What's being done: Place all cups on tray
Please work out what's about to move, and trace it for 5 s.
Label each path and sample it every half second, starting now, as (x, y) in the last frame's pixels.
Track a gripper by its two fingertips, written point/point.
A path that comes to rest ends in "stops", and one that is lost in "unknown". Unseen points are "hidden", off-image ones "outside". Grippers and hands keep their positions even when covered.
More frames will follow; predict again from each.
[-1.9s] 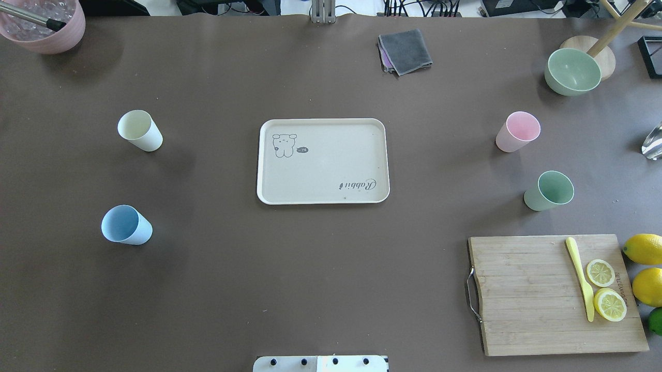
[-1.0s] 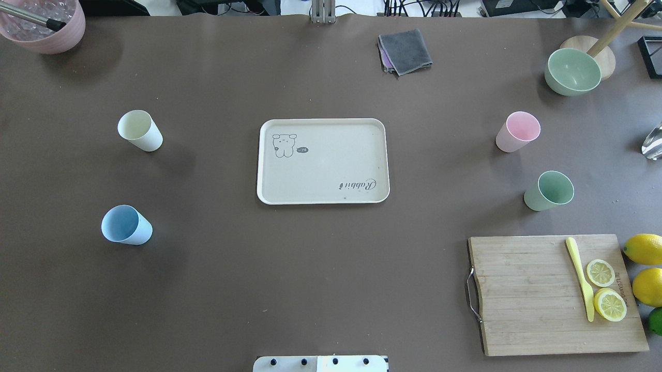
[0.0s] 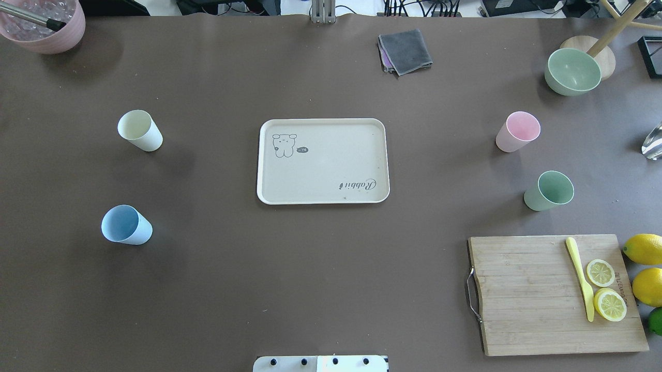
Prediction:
cream cup: (140, 130) (140, 130) (140, 130) (140, 130) (140, 130) (141, 131) (153, 126) (192, 109) (244, 116) (279, 130) (278, 128)
robot's left gripper: outside outside outside/(6, 90) (55, 95)/(89, 95) (94, 112)/(126, 114) (114, 124)/(138, 126) (136, 126)/(137, 126) (182, 108)/(183, 108) (245, 116)/(247, 116) (265, 127)/(270, 127) (240, 108)/(276, 107)
robot's right gripper: outside outside (616, 103)/(658, 103) (563, 115)/(604, 117) (559, 117)/(600, 118) (560, 118)/(601, 119) (560, 118)/(601, 120) (560, 120)/(601, 121) (560, 121)/(601, 122) (556, 124)/(596, 125) (546, 120)/(586, 120)

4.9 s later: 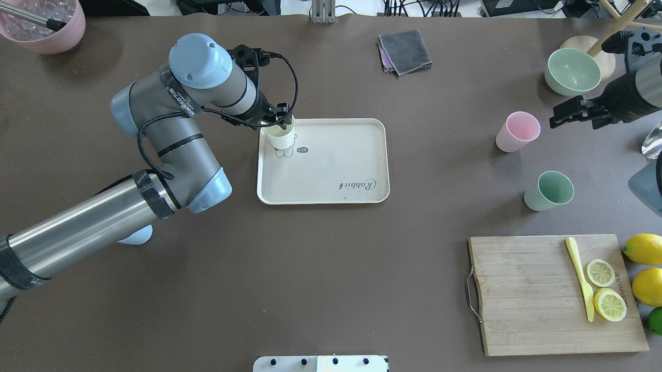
pink cup: (518, 131) (518, 131) (515, 130) (511, 128) (494, 127) (417, 124) (365, 129) stops
robot's left gripper: (248, 115)/(279, 114) (166, 84)/(202, 86) (123, 79)/(158, 86) (122, 79)/(157, 86) (122, 80)/(157, 86) (123, 81)/(158, 87) (125, 82)/(160, 88) (125, 83)/(160, 89) (106, 117)/(142, 120) (87, 180)/(124, 184) (96, 210)/(132, 216)
robot's right gripper: (549, 121)/(589, 122) (525, 109)/(563, 107) (521, 121)/(558, 116) (527, 133)/(542, 130) (513, 120)/(515, 120) (431, 120)/(433, 121) (382, 128)/(384, 129) (362, 111)/(391, 118) (384, 82)/(423, 90) (436, 71)/(477, 77) (484, 69)/(527, 71)

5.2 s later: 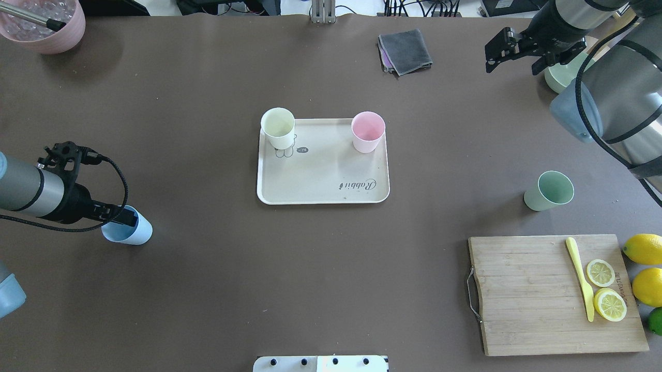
blue cup: (126, 225) (127, 225) (181, 202) (241, 176) (266, 167) (277, 168) stops
green cup: (549, 191) (549, 191) (549, 191) (549, 191) (549, 191) (549, 191) (549, 191) (549, 191) (548, 191) (536, 184) (512, 175)
robot's left gripper: (98, 214)/(134, 220) (110, 218)/(133, 223) (160, 206)/(161, 206) (226, 175)/(228, 175) (258, 158)/(259, 158) (262, 164)/(270, 165) (215, 121)/(254, 123) (126, 74)/(164, 80) (107, 73)/(144, 80) stops
robot's right gripper: (489, 69)/(531, 71) (495, 73)/(537, 74) (540, 98)/(582, 95) (591, 132)/(632, 126) (603, 146)/(644, 140) (604, 150)/(644, 144) (596, 150)/(636, 146) (577, 166)/(616, 162) (560, 185)/(597, 180) (555, 192)/(579, 188) (529, 174)/(530, 174)

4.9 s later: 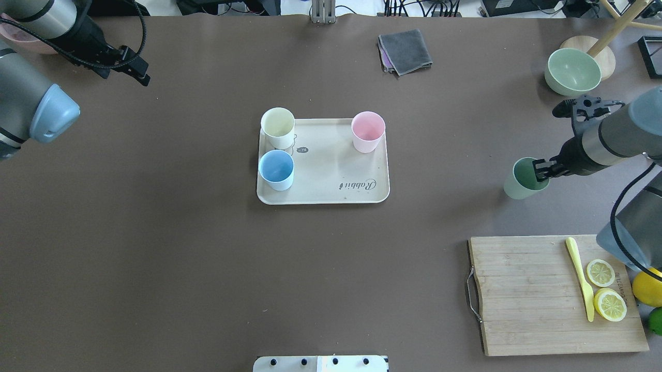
green cup: (526, 178) (441, 163) (372, 165) (363, 168) stops
robot's left gripper: (108, 75)/(145, 82) (109, 75)/(146, 82) (109, 77)/(147, 85) (108, 80)/(145, 87) (91, 85)/(129, 92) outside/(33, 96) outside outside outside outside outside
robot's right gripper: (539, 178)/(542, 178) (450, 164)/(451, 164) (382, 166)/(383, 166) (360, 154)/(385, 159) (396, 121)/(436, 127) (539, 115)/(582, 113) outside outside outside outside outside

